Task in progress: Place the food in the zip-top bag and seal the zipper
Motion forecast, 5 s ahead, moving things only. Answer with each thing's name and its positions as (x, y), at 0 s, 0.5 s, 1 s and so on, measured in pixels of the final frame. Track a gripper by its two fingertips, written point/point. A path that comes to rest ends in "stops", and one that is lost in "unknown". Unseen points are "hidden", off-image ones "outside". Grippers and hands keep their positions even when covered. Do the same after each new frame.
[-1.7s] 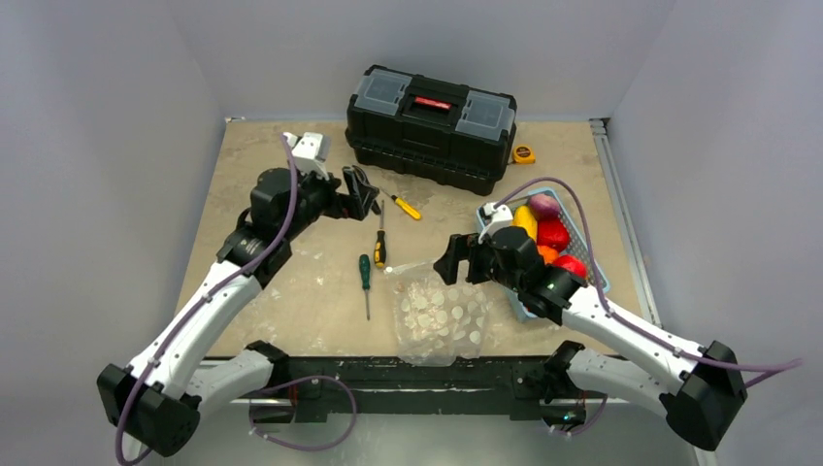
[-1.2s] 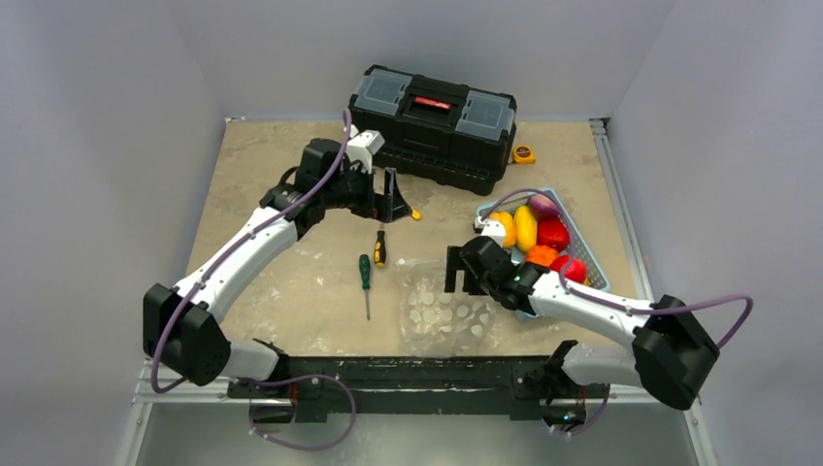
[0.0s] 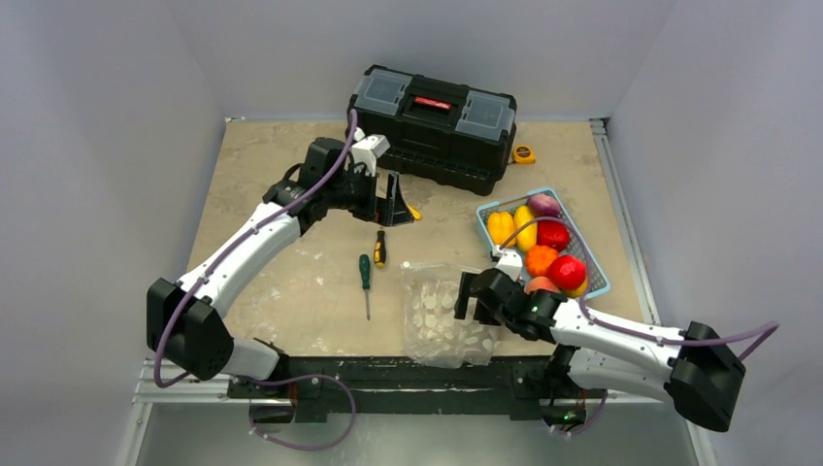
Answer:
clear dotted zip-top bag: (449, 314) (428, 304) (431, 296) (433, 290) (431, 287) (404, 247) (361, 213) (371, 229) (389, 249) (395, 246) (400, 243)
robot's left gripper: (386, 209)/(413, 218) (386, 214)/(413, 222) (386, 211)/(413, 220) (400, 217)/(418, 228) (430, 251)/(440, 266) (418, 237)/(418, 237) (342, 192)/(342, 192) (404, 246)/(404, 246) (408, 243)/(408, 243) (410, 241)/(410, 241) (406, 233)/(406, 233)
robot's right gripper: (456, 306)/(490, 310) (452, 295)/(455, 296) (454, 274)/(454, 274) (460, 262)/(460, 262) (460, 263)/(460, 263) (454, 264)/(488, 255) (442, 254)/(476, 250) (428, 266)/(457, 267) (413, 265)/(436, 268) (413, 256)/(423, 258) (421, 250)/(421, 250)

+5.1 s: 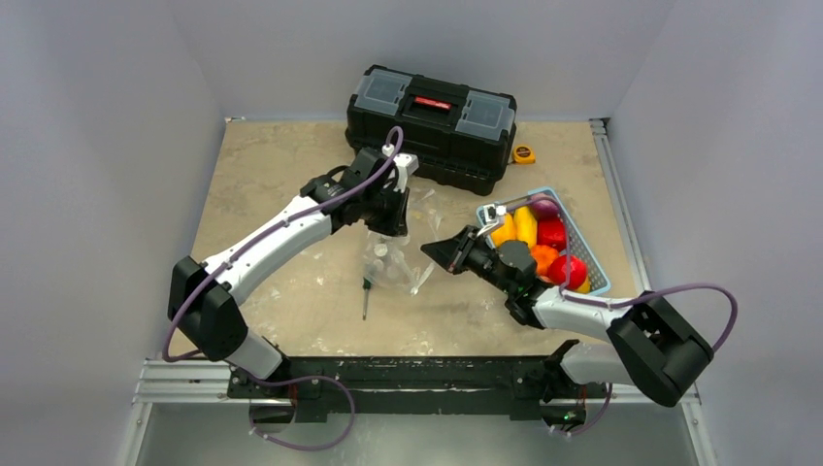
yellow bell pepper: (502, 229) (502, 229) (502, 229) (502, 229) (502, 229) (502, 229) (502, 231) (501, 233) (504, 233) (502, 237) (465, 255)
robot's left gripper: (404, 231)/(406, 232) (401, 230)/(401, 230) (384, 220)/(384, 220) (398, 234)/(398, 234) (393, 234)/(393, 234) (393, 234)/(393, 234) (394, 234)/(394, 234) (394, 234)/(394, 234) (393, 233)/(393, 233) (395, 234)/(395, 234) (403, 240)/(403, 240)
robot's right gripper: (423, 247)/(423, 247) (412, 247)/(412, 247) (430, 252)/(430, 252) (426, 265)/(437, 264) (435, 248)/(466, 245) (494, 203)/(530, 215) (485, 214)/(519, 221) (490, 218)/(509, 222) (500, 212)/(520, 217) (509, 214)/(529, 218) (440, 242)/(456, 237)

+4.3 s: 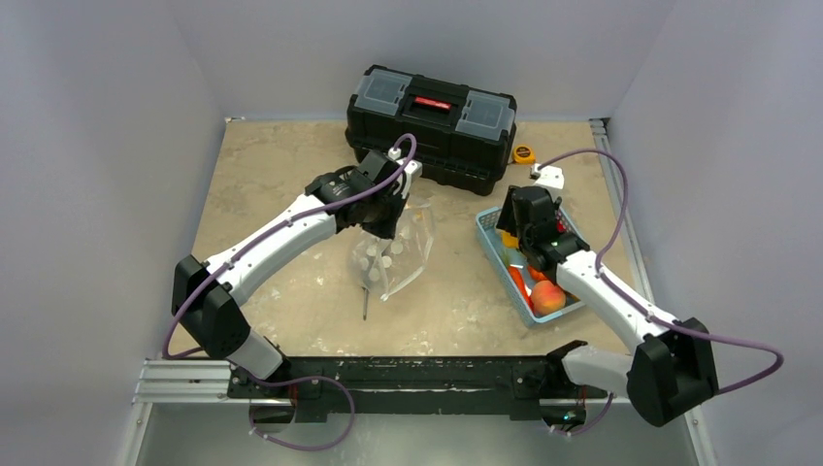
clear dotted zip-top bag: (393, 252) (395, 254) (415, 252) (417, 257) (419, 262) (416, 266) (415, 270) (417, 269) (419, 261) (421, 252) (417, 253)
yellow bell pepper: (511, 232) (486, 247) (423, 271) (425, 273) (428, 275) (434, 273) (434, 273) (426, 277) (427, 272) (418, 274) (406, 277)
robot's left gripper: (393, 233)/(393, 233) (400, 237)/(400, 237) (410, 242)/(410, 242) (427, 253)/(427, 253) (426, 254)/(426, 254) (431, 256)/(431, 256) (437, 264)/(437, 264) (423, 250)/(423, 250) (425, 249)/(425, 249) (406, 246)/(406, 246) (403, 243)/(403, 243)
robot's right gripper: (508, 212)/(529, 216) (477, 226)/(497, 226) (416, 260)/(426, 247) (412, 248)/(423, 232) (422, 265)/(436, 255) (435, 251)/(448, 256) (434, 244)/(448, 251) (428, 254)/(461, 255) (448, 268)/(478, 270) (443, 251)/(443, 251) (438, 264)/(438, 264)

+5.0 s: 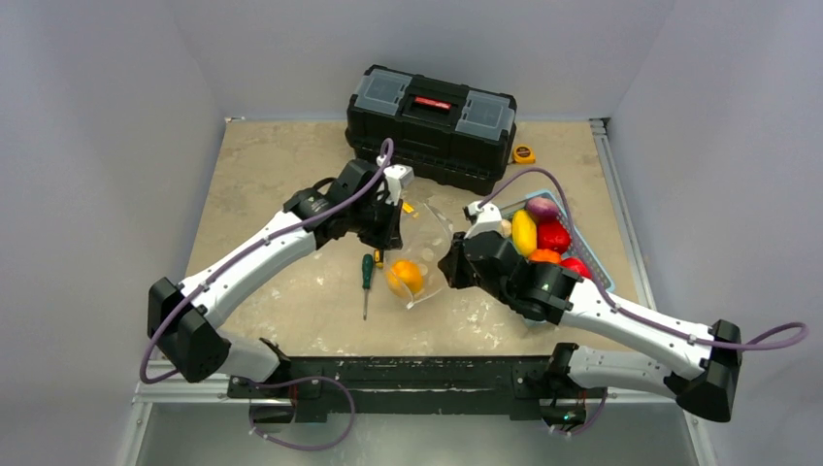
red apple: (572, 274) hidden hidden (572, 274) hidden hidden hidden (562, 263) (525, 244) (453, 246) (424, 258)
robot's right gripper: (439, 263)/(439, 263) (431, 262)/(459, 257) (493, 239)/(521, 240) (519, 242)/(547, 253) (551, 239)/(573, 254) (563, 241)/(590, 271) (556, 256)/(577, 281) (560, 250)/(579, 274) (527, 231)/(549, 247) (453, 235)/(464, 222) (393, 266)/(420, 252)

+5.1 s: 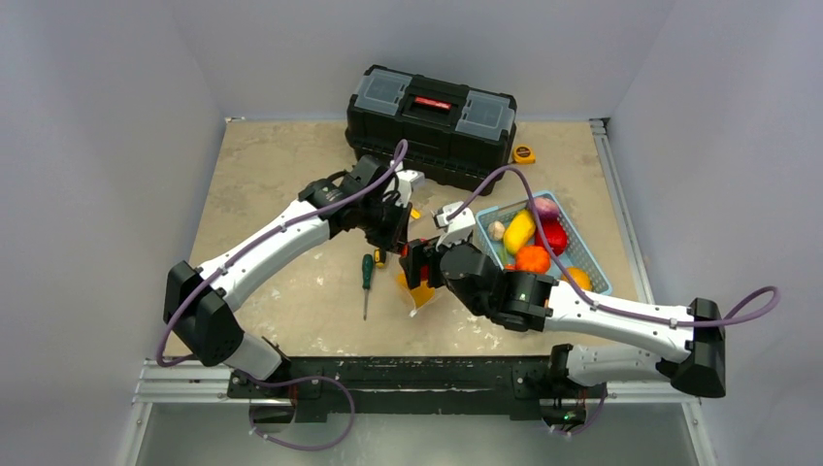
clear dotted zip-top bag: (424, 261) (424, 261) (424, 261) (424, 261) (423, 261) (410, 251) (408, 238) (419, 227) (405, 240) (403, 250) (399, 253)
yellow bell pepper: (415, 287) (415, 286) (413, 285) (412, 284) (409, 283) (402, 275) (401, 265) (404, 259) (393, 271) (397, 281) (384, 282)
red apple: (422, 261) (432, 268) (433, 266) (432, 265) (431, 264) (419, 251) (410, 231) (414, 227) (392, 251) (400, 262) (392, 260)
robot's left gripper: (408, 253)/(408, 253) (411, 255)/(411, 255) (410, 254)/(410, 254) (408, 252)/(408, 252) (408, 252)/(408, 252) (383, 229)/(383, 229) (394, 248)/(394, 248) (408, 259)/(408, 259) (401, 240)/(401, 240) (390, 218)/(390, 218) (391, 232)/(391, 232)
robot's right gripper: (403, 258)/(433, 247) (410, 246)/(451, 235) (410, 255)/(451, 242) (443, 249)/(477, 244) (423, 273)/(451, 270) (423, 247)/(423, 247) (424, 264)/(424, 264) (420, 266)/(420, 266) (419, 248)/(419, 248) (427, 250)/(427, 250) (417, 263)/(417, 263)

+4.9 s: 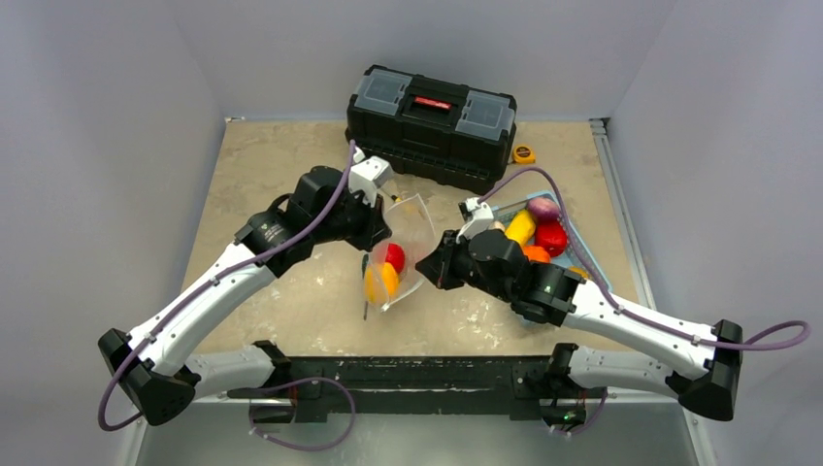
yellow bell pepper: (382, 282) (398, 285) stops
red apple: (390, 259) (412, 266) (418, 268) (421, 268) stops
purple onion: (543, 210) (543, 210) (543, 210) (543, 210) (543, 210) hidden hidden hidden hidden hidden (511, 234)
robot's right gripper: (417, 265)/(417, 265) (408, 267)/(436, 261) (430, 250)/(464, 244) (471, 240)/(506, 241) (486, 232)/(522, 242) (486, 217)/(521, 229) (516, 218)/(550, 233) (523, 199)/(556, 214) (527, 201)/(559, 215) (531, 204)/(556, 215) (507, 224)/(532, 231)

